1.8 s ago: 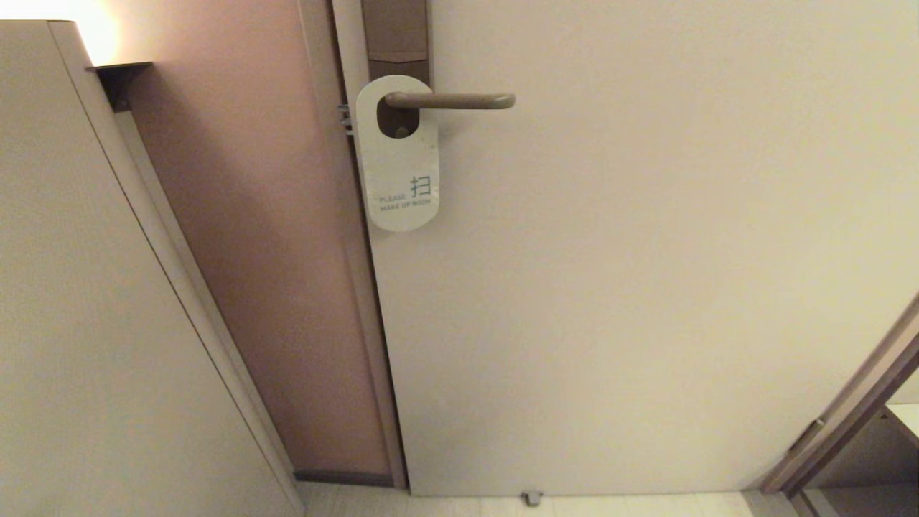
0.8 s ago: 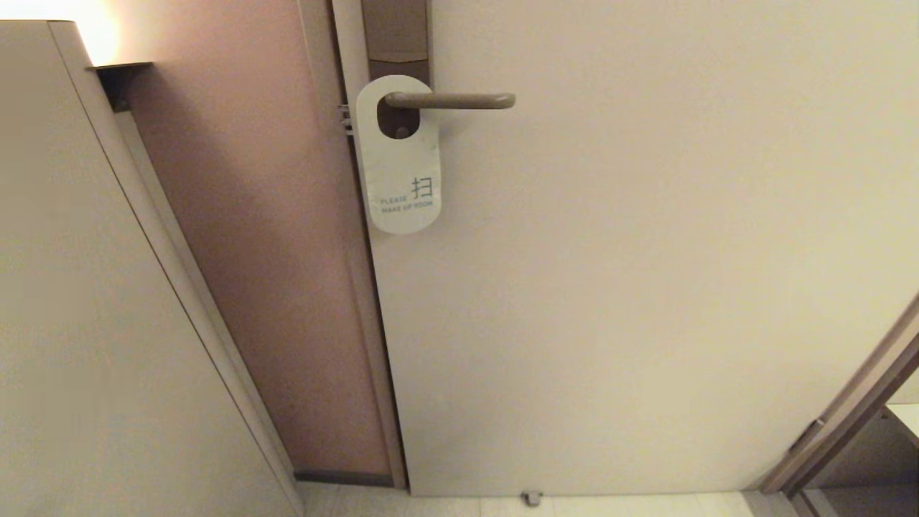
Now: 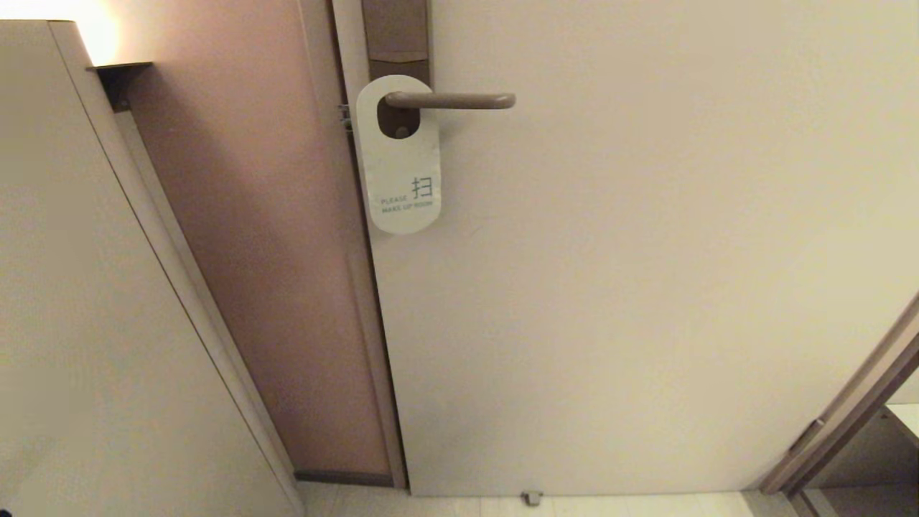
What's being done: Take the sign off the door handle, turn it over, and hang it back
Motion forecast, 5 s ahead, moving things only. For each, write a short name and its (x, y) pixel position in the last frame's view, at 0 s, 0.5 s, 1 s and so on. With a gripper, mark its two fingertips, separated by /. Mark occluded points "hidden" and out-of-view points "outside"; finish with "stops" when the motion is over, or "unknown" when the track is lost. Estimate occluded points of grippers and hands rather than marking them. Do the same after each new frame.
robot's left gripper: outside (21, 395)/(23, 395) (118, 288)/(120, 288) (213, 233)/(214, 233) (278, 220)/(279, 221) (316, 219)/(316, 219) (332, 198)/(333, 199) (334, 196)/(340, 200) (327, 185)/(353, 207) (340, 190)/(367, 222) (349, 182)/(377, 216)

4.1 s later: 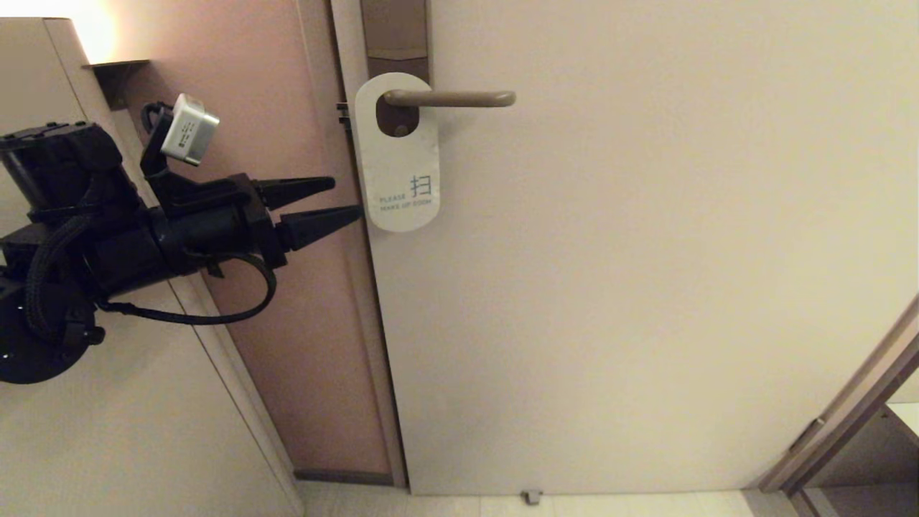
robot's left gripper: (330, 186)/(358, 212) (342, 189)/(370, 222) (352, 182)/(380, 215) (367, 174)/(391, 205) (386, 180)/(409, 213) (394, 181)/(417, 214) (402, 182)/(425, 214) (410, 181)/(432, 212) (415, 191)/(419, 196) (415, 191)/(416, 192) (413, 187)/(414, 188)

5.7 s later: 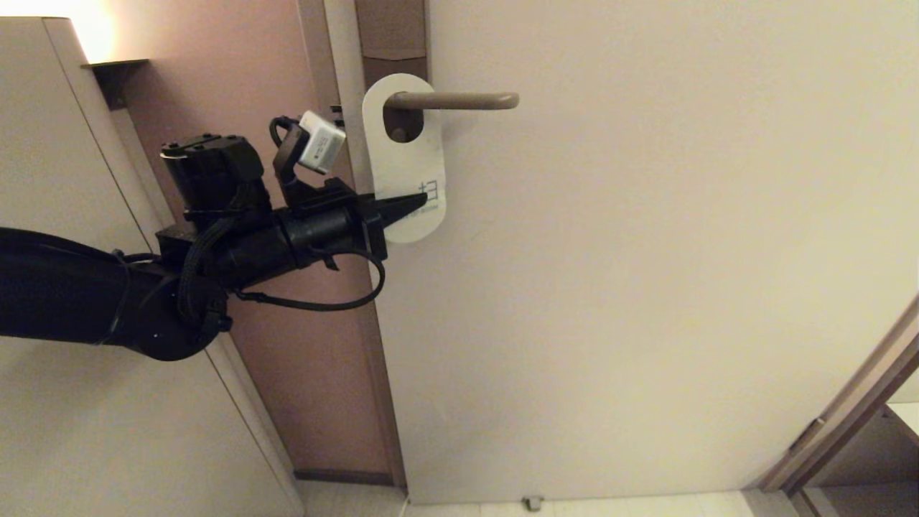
white door hanger sign: (405, 159) (410, 155) (429, 157) (443, 159) (451, 157) (463, 152) (477, 154) (488, 150) (500, 153) (519, 164) (545, 176)
robot's left gripper: (422, 200)/(423, 201) (423, 194)/(424, 195) (446, 198)/(448, 199) (458, 201)/(460, 202) (460, 197)/(462, 198) (466, 191)/(468, 192) (482, 195)/(484, 196) (490, 185)/(492, 186) (497, 189)/(499, 190) (517, 194)/(519, 195) (556, 202)/(558, 203)

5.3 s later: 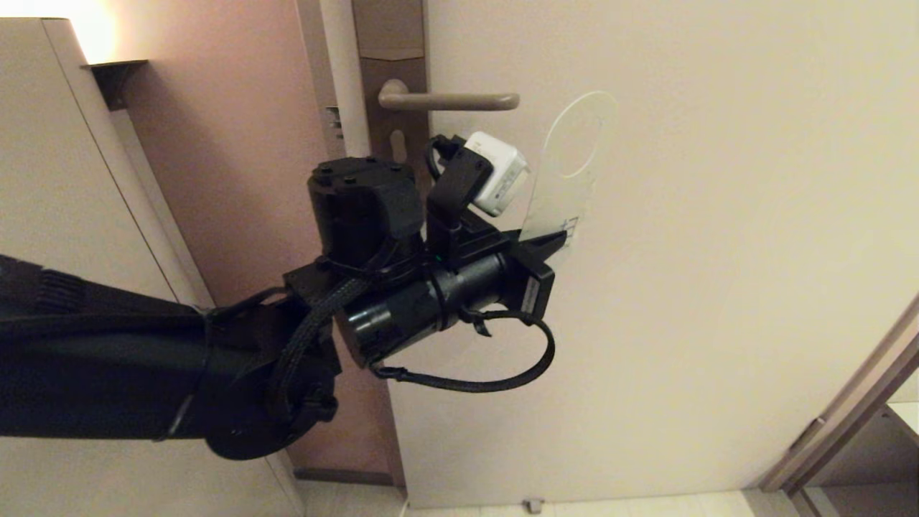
white door hanger sign: (563, 184) (488, 226) (404, 264) (266, 276) (149, 336) (62, 416) (15, 484) (1, 514) stops
robot's left gripper: (555, 234)/(558, 235) (507, 286)/(509, 289) (419, 312)/(421, 314) (306, 307)/(308, 309) (194, 369)/(197, 370) (106, 442)/(109, 442) (50, 516)/(53, 516) outside outside stops

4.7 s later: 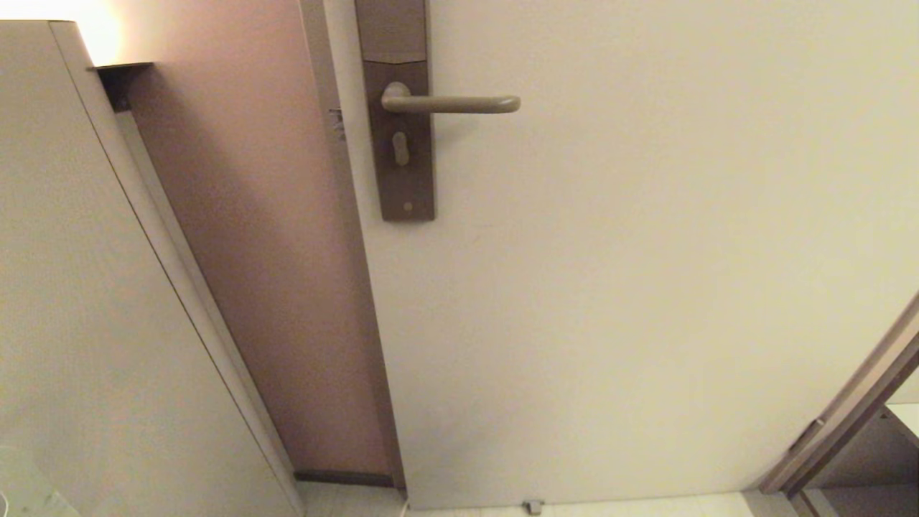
white door hanger sign: (0, 514) (0, 514) (0, 514) (0, 514) (0, 514) (0, 514) (0, 511) (0, 507) (0, 503) (0, 395) (57, 184)
robot's left gripper: outside outside outside outside outside outside outside outside outside outside (101, 256)/(103, 257)

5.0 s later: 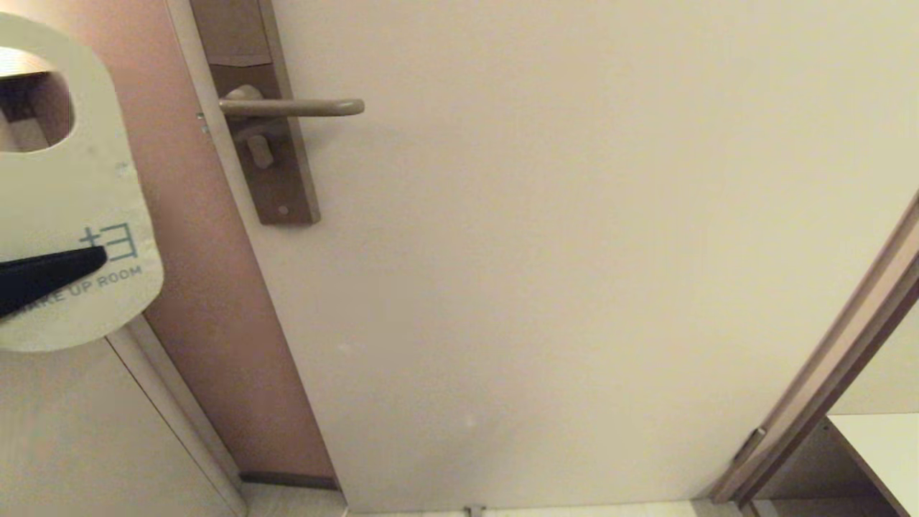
white door hanger sign: (57, 184) (247, 137) (385, 141) (492, 147) (543, 145) (586, 137) (616, 131) (634, 126) (641, 123) (648, 120) (656, 139)
robot's left gripper: (101, 256)/(103, 257) (281, 198)/(283, 199) (425, 208)/(427, 209) (497, 200)/(498, 201) (548, 200)/(549, 201) (585, 206)/(587, 206) (613, 205)/(616, 206) (629, 207)/(631, 208) (630, 204)/(633, 205) (646, 199)/(648, 199) (658, 206)/(661, 207)
robot's right gripper: outside outside outside outside outside (907, 349)/(906, 347) (790, 388)/(788, 385) (701, 314)/(700, 313) (638, 341)/(628, 327) (626, 364)/(597, 314) (593, 328)/(571, 277)

